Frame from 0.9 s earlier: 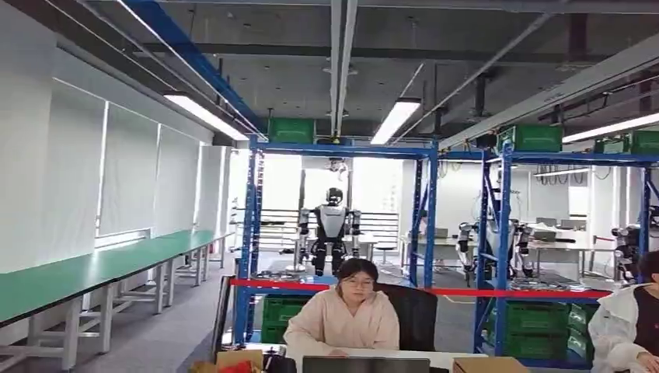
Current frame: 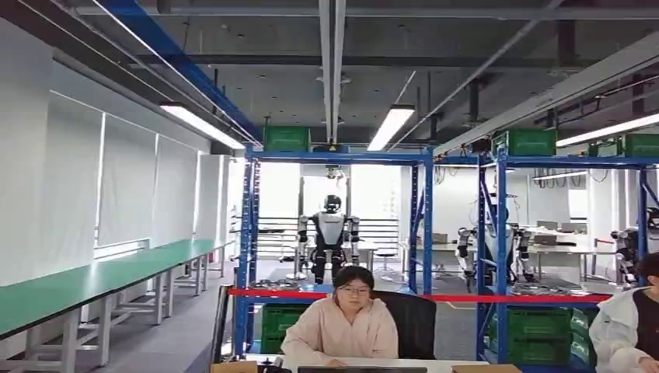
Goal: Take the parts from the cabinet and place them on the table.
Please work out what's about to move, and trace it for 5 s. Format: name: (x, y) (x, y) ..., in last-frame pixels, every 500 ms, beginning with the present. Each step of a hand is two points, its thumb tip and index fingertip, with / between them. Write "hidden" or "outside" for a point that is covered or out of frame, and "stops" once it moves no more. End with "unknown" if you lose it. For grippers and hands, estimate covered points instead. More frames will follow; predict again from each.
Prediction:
human hand on the left: (342, 362)/(348, 366) (344, 361)/(350, 365) (346, 361)/(352, 365) (350, 361)/(356, 365) (352, 362)/(358, 365) (348, 362)/(354, 366) (343, 356)/(349, 359) (331, 346)/(337, 349) (318, 338)/(323, 341) outside outside
human hand on the right: outside outside outside outside outside outside outside outside (635, 344)/(642, 351) (623, 340)/(629, 346) (612, 337)/(618, 343)

